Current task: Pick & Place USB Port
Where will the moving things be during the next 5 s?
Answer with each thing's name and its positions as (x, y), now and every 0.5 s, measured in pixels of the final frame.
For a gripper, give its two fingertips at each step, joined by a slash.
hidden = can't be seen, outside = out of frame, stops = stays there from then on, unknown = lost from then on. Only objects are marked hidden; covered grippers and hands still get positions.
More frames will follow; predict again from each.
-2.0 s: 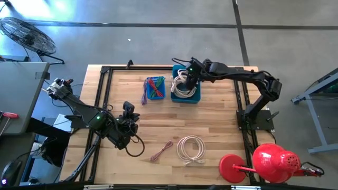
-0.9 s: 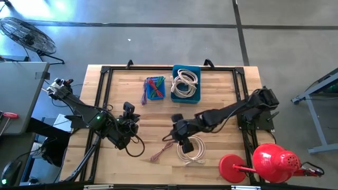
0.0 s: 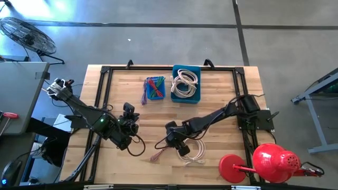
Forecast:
pink cable bundle: (162, 151) (161, 149) (162, 144) (164, 139) (156, 134) (157, 133) (157, 133) (157, 133) (157, 132) (158, 130) (155, 127)
robot's left gripper: (140, 114)/(139, 117) (140, 114)/(140, 116) (140, 114)/(140, 117) (141, 115)/(140, 118) (146, 126)/(145, 129) (149, 127)/(148, 131) (153, 129)/(151, 138) (156, 132)/(154, 141) (159, 125)/(157, 133) (157, 127)/(157, 128) (154, 124)/(154, 125)
robot's right gripper: (171, 146)/(169, 141) (171, 146)/(168, 141) (170, 143)/(168, 140) (168, 137)/(168, 136) (167, 131)/(167, 130) (168, 132)/(167, 130) (168, 132)/(167, 130) (168, 131)/(167, 130) (168, 131)/(167, 130) (168, 132)/(167, 130) (173, 126)/(172, 121)

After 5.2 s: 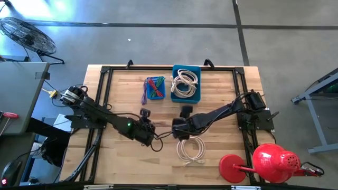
pink cable bundle: (152, 125) (151, 115) (155, 102) (156, 92) (157, 90) stops
robot's left gripper: (151, 121)/(151, 122) (148, 113)/(148, 114) (151, 102)/(151, 102) (148, 80)/(148, 81) (149, 84)/(149, 84) (153, 85)/(152, 85) (156, 85)/(154, 86) (154, 83)/(151, 84) (150, 82)/(147, 84) (143, 120)/(142, 123) (144, 138)/(142, 141)
robot's right gripper: (179, 121)/(180, 116) (197, 106)/(200, 102) (202, 105)/(205, 102) (202, 105)/(205, 102) (201, 104)/(204, 100) (199, 106)/(202, 102) (199, 107)/(202, 103) (199, 108)/(202, 104) (200, 110)/(203, 106) (196, 123)/(199, 118) (181, 154)/(181, 149)

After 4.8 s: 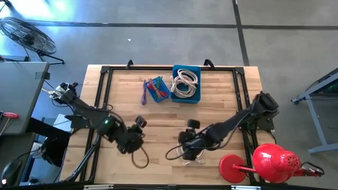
coiled white cable: (191, 150) (191, 150) (191, 150) (191, 150) (191, 150) (189, 150) (188, 151) (188, 140) (187, 117) (184, 87) (184, 78)
robot's left gripper: (144, 134)/(142, 137) (142, 140)/(140, 142) (142, 139)/(141, 142) (142, 138)/(140, 141) (142, 138)/(141, 141) (143, 138)/(142, 141) (144, 139)/(142, 141) (144, 138)/(143, 141) (143, 134)/(142, 136) (140, 129)/(138, 131) (136, 128)/(135, 130)
robot's right gripper: (182, 141)/(183, 136) (189, 162)/(190, 158) (198, 176)/(198, 172) (195, 167)/(194, 162) (196, 162)/(195, 157) (196, 162)/(195, 157) (193, 162)/(192, 159) (193, 154)/(193, 153) (186, 128)/(186, 127) (180, 97)/(180, 96) (180, 85)/(181, 84)

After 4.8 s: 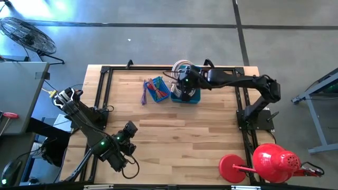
coiled white cable: (184, 75) (184, 81) (185, 82) stops
robot's left gripper: (138, 129)/(136, 131) (136, 127)/(134, 129) (136, 127)/(135, 129) (136, 127)/(135, 129) (136, 119)/(135, 121) (137, 90)/(135, 92) (144, 75)/(143, 78) (146, 73)/(147, 76) (146, 74)/(147, 76) (147, 75)/(147, 77) (137, 81)/(140, 88)
robot's right gripper: (180, 86)/(181, 84) (184, 91)/(184, 89) (184, 94)/(185, 92) (182, 94)/(186, 88) (172, 88)/(176, 80) (172, 111)/(172, 101) (176, 115)/(177, 104) (181, 115)/(184, 105) (185, 117)/(188, 108) stops

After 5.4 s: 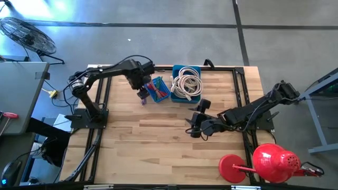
purple cable bundle: (144, 93) (144, 93) (144, 93) (144, 93) (144, 93) (144, 93) (144, 93) (144, 92) (144, 90) (148, 81) (155, 78)
robot's left gripper: (137, 89)/(142, 95) (138, 94)/(142, 99) (141, 93)/(146, 99) (141, 93)/(146, 98) (142, 93)/(146, 98) (143, 94)/(147, 100) (141, 95)/(146, 100) (143, 96)/(144, 98) (143, 97)/(143, 97) (141, 86)/(141, 86) (149, 81)/(149, 81)

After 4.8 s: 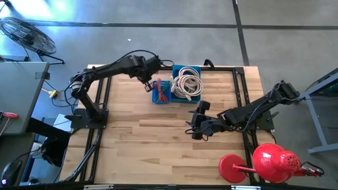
purple cable bundle: (154, 74) (158, 84) (162, 87) (166, 88) stops
robot's left gripper: (146, 77)/(146, 77) (151, 89)/(151, 89) (155, 93)/(156, 93) (159, 94)/(159, 94) (159, 93)/(159, 94) (158, 95)/(158, 95) (159, 93)/(160, 96) (164, 90)/(166, 95) (161, 89)/(162, 94) (159, 91)/(161, 96) (156, 92)/(159, 96)

